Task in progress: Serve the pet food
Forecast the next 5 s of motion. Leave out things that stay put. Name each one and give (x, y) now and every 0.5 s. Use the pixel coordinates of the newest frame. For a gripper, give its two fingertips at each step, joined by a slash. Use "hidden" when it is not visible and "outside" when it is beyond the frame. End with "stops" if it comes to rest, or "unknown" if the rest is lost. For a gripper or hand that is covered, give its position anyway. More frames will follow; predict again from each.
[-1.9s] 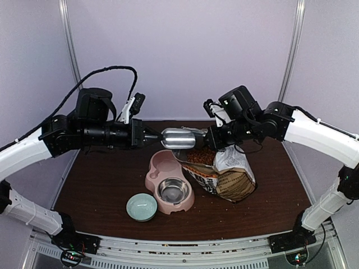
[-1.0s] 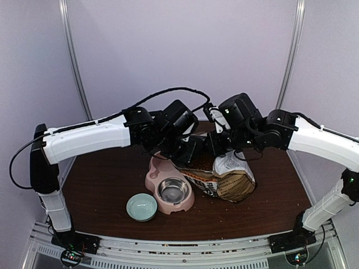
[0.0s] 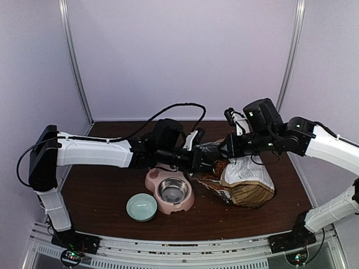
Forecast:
metal scoop: (220, 166) (220, 161) (219, 156) (209, 151) (198, 152) (199, 151) (200, 152) (197, 148) (192, 140) (179, 137) (158, 154)
pet food bag: (236, 174) (239, 171) (239, 170) (233, 170) (226, 169) (226, 168) (227, 168) (228, 167) stops
robot's left gripper: (212, 168)/(214, 167) (206, 161)/(207, 160) (202, 157)/(204, 155) (192, 152)/(193, 150) (181, 155)/(183, 153) (182, 151)/(184, 150) (185, 152)/(186, 151) (180, 150)/(181, 148) (179, 144)/(180, 141) (163, 140)/(163, 138) (140, 161)/(140, 159)
robot's right gripper: (220, 148)/(220, 148) (231, 140)/(231, 140) (232, 139)/(232, 139) (221, 139)/(221, 139) (214, 137)/(214, 137) (214, 137)/(214, 137) (215, 136)/(215, 136) (220, 134)/(221, 134) (222, 134)/(222, 134) (225, 133)/(225, 133) (226, 132)/(226, 132)

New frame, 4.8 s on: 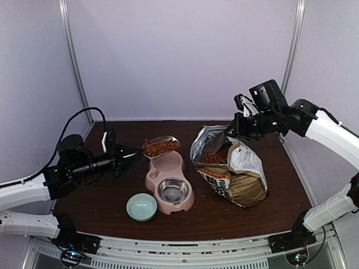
metal scoop: (159, 147) (154, 168) (152, 181) (155, 183) (158, 183) (156, 182) (154, 181) (153, 172) (152, 159) (168, 156) (188, 168)
pet food bag: (229, 166) (229, 166) (229, 166) (229, 166) (229, 166) (229, 166) (229, 166) (229, 166) (229, 166) (227, 173) (224, 176)
robot's left gripper: (143, 154)/(143, 152) (135, 180)/(135, 178) (137, 186)/(138, 184) (141, 185)/(142, 183) (143, 183)/(145, 181) (142, 183)/(144, 182) (141, 180)/(143, 179) (139, 176)/(141, 175) (137, 161)/(140, 160) (149, 151)/(150, 152) (173, 164)/(175, 165)
robot's right gripper: (225, 133)/(225, 133) (226, 132)/(226, 132) (226, 132)/(226, 132) (226, 132)/(226, 132) (226, 132)/(226, 132) (226, 132)/(226, 132) (226, 132)/(226, 132) (226, 132)/(226, 132) (226, 133)/(226, 133) (215, 144)/(215, 144) (210, 150)/(210, 150)

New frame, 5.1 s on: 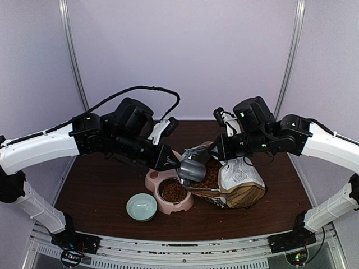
metal scoop: (191, 170) hidden hidden hidden (214, 169) (206, 163) (203, 160) (201, 158) (200, 155) (193, 153) (177, 151)
pet food bag: (224, 176) (228, 177) (231, 178) (234, 177) (234, 176) (234, 176) (233, 176) (233, 176) (233, 175) (232, 175) (225, 171)
robot's left gripper: (176, 164)/(179, 165) (203, 169)/(206, 170) (214, 172)/(216, 172) (211, 173)/(213, 173) (197, 169)/(198, 168) (187, 164)/(188, 163) (185, 162)/(187, 160) (181, 160)/(182, 158) (181, 159)/(182, 156) (173, 156)/(173, 154) (158, 153)/(158, 151)
robot's right gripper: (209, 151)/(209, 151) (210, 150)/(210, 150) (215, 150)/(215, 150) (221, 149)/(221, 149) (224, 147)/(224, 147) (225, 146)/(225, 146) (224, 146)/(224, 146) (224, 146)/(224, 146) (224, 145)/(224, 145) (223, 144)/(223, 144) (213, 137)/(213, 137)

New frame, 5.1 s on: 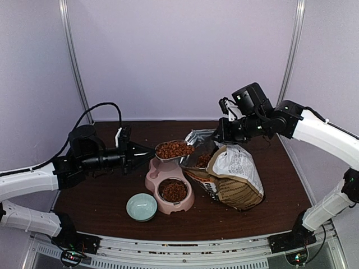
metal scoop: (173, 150) (160, 145) (151, 146) (151, 157) (154, 157) (156, 157) (152, 152) (148, 150) (147, 128) (169, 137) (187, 150)
robot's left gripper: (154, 154)/(154, 152) (142, 149)/(142, 147) (134, 148)/(134, 146) (137, 160)/(137, 158) (141, 158)/(142, 156) (143, 157)/(144, 156) (142, 148)/(144, 147) (140, 149)/(142, 149) (133, 127)/(136, 127) (156, 142)/(158, 143) (181, 155)/(184, 156)
robot's right gripper: (214, 136)/(214, 136) (219, 131)/(219, 131) (221, 131)/(221, 131) (221, 130)/(221, 131) (221, 130)/(221, 130) (222, 130)/(222, 130) (222, 130)/(222, 130) (222, 131)/(222, 131) (220, 134)/(220, 134) (215, 141)/(215, 141) (212, 146)/(212, 146)

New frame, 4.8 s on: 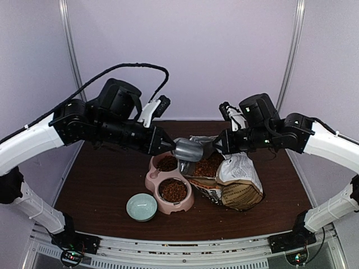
metal scoop: (187, 150) hidden hidden hidden (210, 166) (206, 161) (199, 152) (192, 144) (179, 141) (158, 145) (151, 150)
pet food bag: (223, 173) (224, 176) (232, 180) (235, 181) (234, 180) (232, 178) (229, 175) (227, 172) stops
robot's left gripper: (172, 147)/(175, 147) (200, 169)/(203, 170) (214, 171)/(216, 171) (219, 177)/(221, 178) (199, 174)/(201, 173) (188, 164)/(190, 163) (176, 152)/(177, 150) (174, 148)/(175, 146) (162, 146)/(163, 144) (140, 148)/(140, 146) (132, 155)/(133, 153)
robot's right gripper: (214, 144)/(214, 144) (210, 147)/(210, 147) (215, 150)/(215, 150) (221, 153)/(221, 153) (223, 151)/(223, 151) (221, 145)/(221, 145) (217, 140)/(217, 140) (220, 137)/(221, 137) stops

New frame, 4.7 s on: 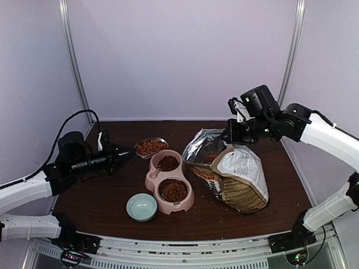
metal scoop: (150, 147) (152, 152) (153, 156) (153, 157) (149, 153) (148, 151) (173, 156) (194, 161) (205, 163) (212, 164) (202, 154)
robot's left gripper: (135, 153)/(135, 151) (134, 160)/(135, 158) (139, 158)/(141, 156) (141, 156)/(143, 155) (140, 152)/(142, 151) (138, 150)/(141, 150) (158, 142)/(160, 142) (189, 162)/(193, 163) (208, 167)/(211, 167) (199, 165)/(201, 164) (184, 154)/(185, 152)
robot's right gripper: (223, 136)/(223, 136) (223, 136)/(223, 136) (223, 136)/(223, 136) (223, 136)/(223, 136) (223, 135)/(223, 135) (223, 136)/(223, 136) (220, 138)/(220, 138) (211, 145)/(211, 145) (213, 144)/(213, 144) (220, 142)/(220, 142) (222, 141)/(222, 141)

